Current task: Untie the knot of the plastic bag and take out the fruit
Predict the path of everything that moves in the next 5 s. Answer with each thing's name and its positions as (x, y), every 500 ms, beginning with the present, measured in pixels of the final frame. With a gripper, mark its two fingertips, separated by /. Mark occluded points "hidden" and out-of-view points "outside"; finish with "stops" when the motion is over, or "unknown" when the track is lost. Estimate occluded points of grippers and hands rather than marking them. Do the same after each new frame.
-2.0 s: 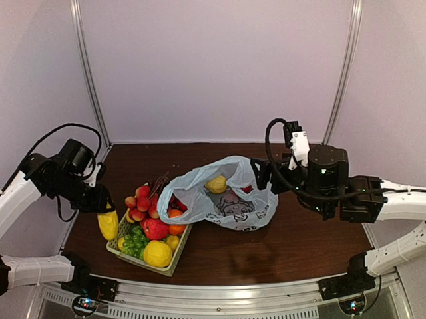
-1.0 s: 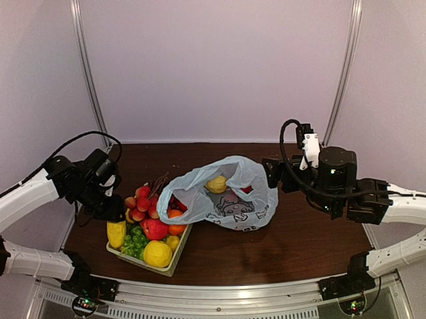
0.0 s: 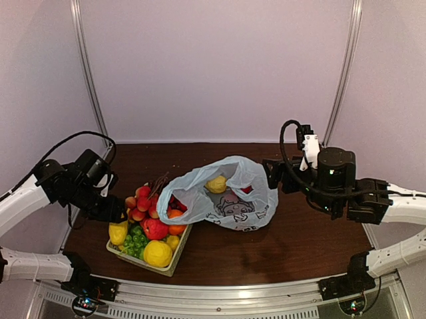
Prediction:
light blue plastic bag: (224, 193) (224, 193) (224, 193) (224, 193) (226, 193) (237, 196) (250, 201) (247, 198) (245, 198) (238, 198) (233, 200)
round pale yellow fruit: (216, 184) (216, 184) (216, 184) (216, 184) (216, 184) (224, 191) (236, 203) (229, 202) stops
red apple: (241, 187) (241, 187) (241, 187) (241, 187) (240, 186) (245, 188) (254, 191) (252, 189) (252, 189) hidden hidden
robot's left gripper: (107, 216)/(126, 218) (97, 193)/(117, 192) (134, 164)/(150, 162) (152, 190)/(169, 191) (162, 198)/(173, 198) (195, 203)/(195, 203) (211, 214)/(211, 214) (203, 213)/(203, 213) (201, 212)/(202, 212) (198, 213)/(198, 213) (196, 214)/(196, 214)
robot's right gripper: (264, 161)/(293, 159) (255, 169)/(279, 159) (240, 168)/(270, 159) (239, 167)/(267, 158) (245, 164)/(262, 159) (279, 156)/(279, 156) (295, 178)/(311, 174) (258, 207)/(271, 199) (238, 202)/(253, 197) (222, 194)/(237, 189) (215, 203)/(233, 195)

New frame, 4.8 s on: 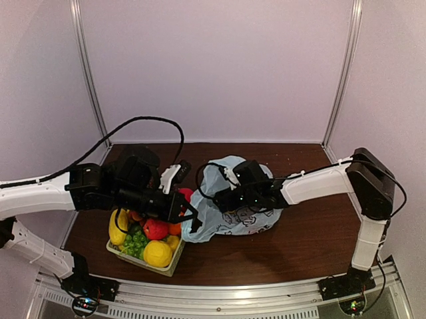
light blue plastic bag: (233, 200) (233, 201) (254, 192) (261, 193) (263, 196) (262, 196) (258, 196) (252, 196) (250, 196) (254, 198) (256, 200)
round pale yellow fruit: (227, 204) (228, 204) (252, 190) (267, 191) (278, 194) (285, 195) (278, 197) (269, 198) (268, 197) (270, 200) (272, 201)
red apple: hidden hidden (261, 185) (276, 200) (284, 207) hidden (278, 211) (274, 212) (272, 212) hidden hidden
robot's left gripper: (197, 214)/(197, 214) (195, 214)/(195, 214) (207, 202)/(207, 202) (213, 189)/(213, 189) (194, 182)/(195, 182) (185, 183)/(185, 183) (181, 178)/(193, 180) (211, 140)/(230, 145) (262, 189)/(274, 195) (257, 186)/(267, 185) (257, 189)/(268, 187)
robot's right gripper: (214, 200)/(232, 193) (217, 203)/(232, 197) (243, 194)/(259, 188) (254, 194)/(269, 189) (272, 197)/(289, 193) (280, 198)/(297, 193) (272, 194)/(286, 190) (262, 195)/(274, 190) (261, 194)/(273, 189) (264, 197)/(274, 192) (265, 201)/(274, 196)

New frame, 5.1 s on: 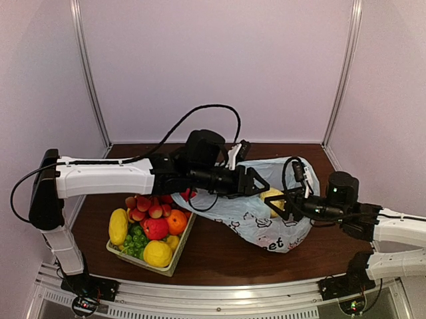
light blue plastic bag: (256, 200) (258, 201) (259, 201) (262, 201) (268, 198) (273, 194) stops
round pale yellow fruit: (272, 201) (273, 201) (274, 200) (274, 200) (270, 198) (257, 194) (204, 195) (148, 211) (132, 222) (123, 223) (125, 223)
red apple: hidden hidden hidden hidden (278, 215) hidden hidden hidden hidden (290, 214) (290, 214)
robot's left gripper: (256, 189)/(268, 187) (253, 194)/(269, 191) (259, 190)/(270, 186) (263, 188)/(269, 186) (261, 188)/(266, 187) (256, 185)/(260, 185) (191, 169)/(196, 170) (135, 200)/(141, 201) (123, 212)/(128, 213) (114, 208)/(120, 209) (119, 207)/(125, 208)
robot's right gripper: (265, 201)/(274, 196) (265, 200)/(275, 195) (267, 198)/(275, 194) (267, 198)/(275, 194) (276, 195)/(288, 189) (279, 193)/(295, 192) (271, 200)/(290, 198) stops

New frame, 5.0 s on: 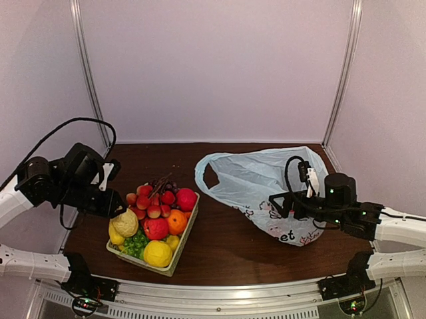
light blue plastic bag: (272, 191) (272, 191) (272, 191) (272, 191) (270, 193) (268, 193) (263, 196) (261, 194) (259, 198) stops
round pale yellow fruit: (124, 223) (128, 225) (126, 229) (128, 288) hidden hidden hidden hidden hidden hidden hidden
red apple: (290, 214) (290, 214) (290, 214) (290, 214) (290, 214) (286, 213) hidden (280, 214) hidden hidden (276, 217)
robot's left gripper: (119, 207)/(125, 208) (122, 209)/(129, 210) (117, 209)/(134, 212) (113, 210)/(132, 213) (114, 210)/(136, 213) (119, 201)/(141, 203) (122, 193)/(146, 196) (123, 186)/(146, 189) (121, 164)/(145, 165) (118, 158)/(140, 158) (119, 165)/(140, 165)
robot's right gripper: (270, 198)/(289, 196) (270, 198)/(289, 196) (270, 198)/(289, 196) (270, 198)/(289, 196) (267, 201)/(285, 196) (267, 186)/(284, 177) (265, 185)/(279, 173) (297, 198)/(309, 192) (244, 249)/(254, 222) outside/(174, 318) outside

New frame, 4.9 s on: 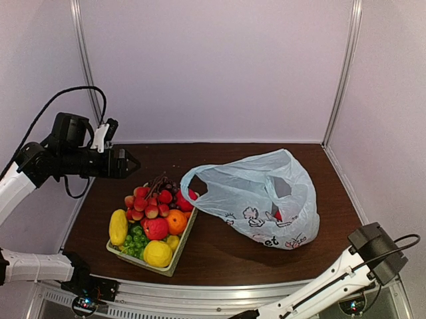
light blue plastic bag: (259, 199) (259, 199) (259, 199) (259, 199) (259, 199) (259, 199) (259, 200) (256, 204) (254, 206) stops
round pale yellow fruit: hidden hidden (159, 271) (164, 207) (168, 178) (171, 165) (173, 157) (163, 172) (160, 176) (156, 177) (149, 176)
robot's left gripper: (119, 165)/(140, 165) (119, 163)/(141, 163) (103, 151)/(126, 149) (101, 168)/(124, 169) (104, 166)/(126, 167) (120, 168)/(138, 171) (117, 165)/(136, 169) (122, 166)/(140, 170) (127, 167)/(144, 171) (132, 170)/(149, 173) (144, 168)/(156, 167)
robot's right gripper: outside outside outside/(162, 295) (154, 207)/(172, 193) (145, 182)/(163, 171) (171, 150)/(188, 145) (164, 164)/(178, 161) (156, 175)/(169, 172) (154, 180)/(165, 178) (152, 184)/(167, 181) (155, 187)/(168, 184)

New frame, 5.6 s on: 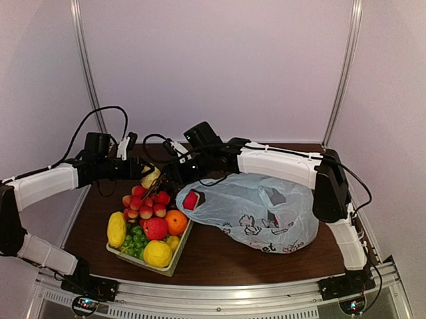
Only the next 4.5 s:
round pale yellow fruit: (149, 176) (150, 177) (151, 179) (153, 181) (154, 183) (156, 186) (159, 188) (160, 186) (156, 187) (156, 187)
robot's left gripper: (146, 170)/(154, 169) (145, 170)/(152, 169) (145, 169)/(150, 168) (148, 173)/(153, 172) (150, 171)/(155, 170) (147, 178)/(155, 176) (147, 180)/(160, 176) (150, 180)/(163, 175) (153, 180)/(165, 175) (154, 184)/(165, 179)
robot's right gripper: (158, 184)/(172, 181) (165, 178)/(183, 174) (170, 168)/(189, 165) (173, 173)/(192, 170) stops

